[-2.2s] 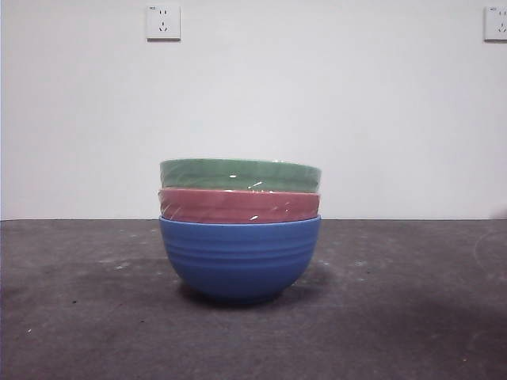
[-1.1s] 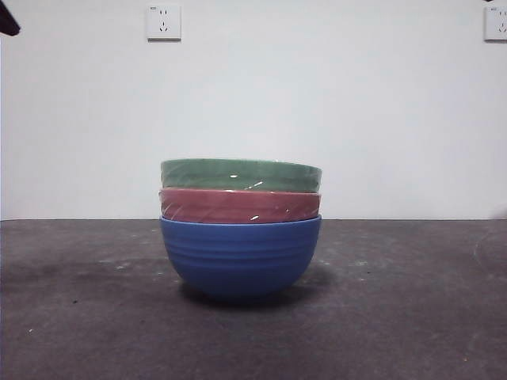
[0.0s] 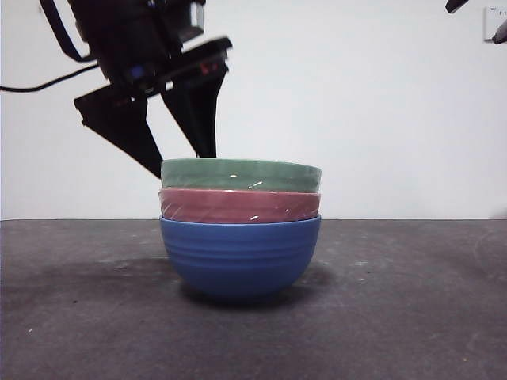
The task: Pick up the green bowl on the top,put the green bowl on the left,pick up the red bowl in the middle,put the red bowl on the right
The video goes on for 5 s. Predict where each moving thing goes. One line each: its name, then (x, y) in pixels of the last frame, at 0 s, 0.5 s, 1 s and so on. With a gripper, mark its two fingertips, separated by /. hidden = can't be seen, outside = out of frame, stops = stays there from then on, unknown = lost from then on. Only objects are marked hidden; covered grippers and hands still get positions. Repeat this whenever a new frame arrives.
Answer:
green bowl: (241, 203) (238, 204) (230, 137) (120, 98) (78, 204) (86, 244) (89, 250) stops
red bowl: (239, 233) (240, 233) (248, 235) (253, 235) (253, 235) (253, 235) (253, 235) (253, 235) (254, 199) (259, 144) (464, 140)
blue bowl: (240, 258) (241, 257) (249, 259) (253, 260) (253, 260) (253, 260) (253, 260) (253, 260) (250, 260) stops
left gripper: (162, 179)/(212, 168) (168, 180)/(189, 177) (168, 105)/(176, 106) (59, 59)/(62, 60) (13, 172)/(21, 173) (10, 206)/(51, 207) (16, 89)/(61, 78) (16, 16)/(55, 0) (11, 17)/(51, 0) stops
right gripper: (448, 11)/(494, 41) (449, 12)/(495, 42) (449, 12)/(495, 42) (449, 12)/(495, 42) (449, 12)/(495, 42) (404, 26)/(458, 66) (330, 106)/(382, 128) (303, 185)/(331, 189) (310, 171)/(323, 172) (315, 120)/(323, 121) outside

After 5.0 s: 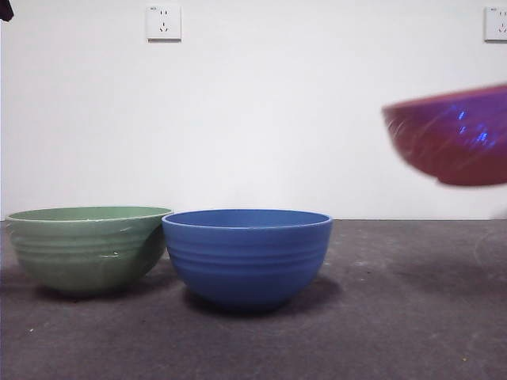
red bowl: (467, 135) (409, 232) (406, 251) stops
right gripper: outside (456, 188)/(478, 191) (438, 185)/(483, 190) outside outside (504, 8)/(505, 28) (504, 8)/(505, 28) (504, 8)/(505, 28) (504, 8)/(505, 28) (504, 8)/(505, 28) outside

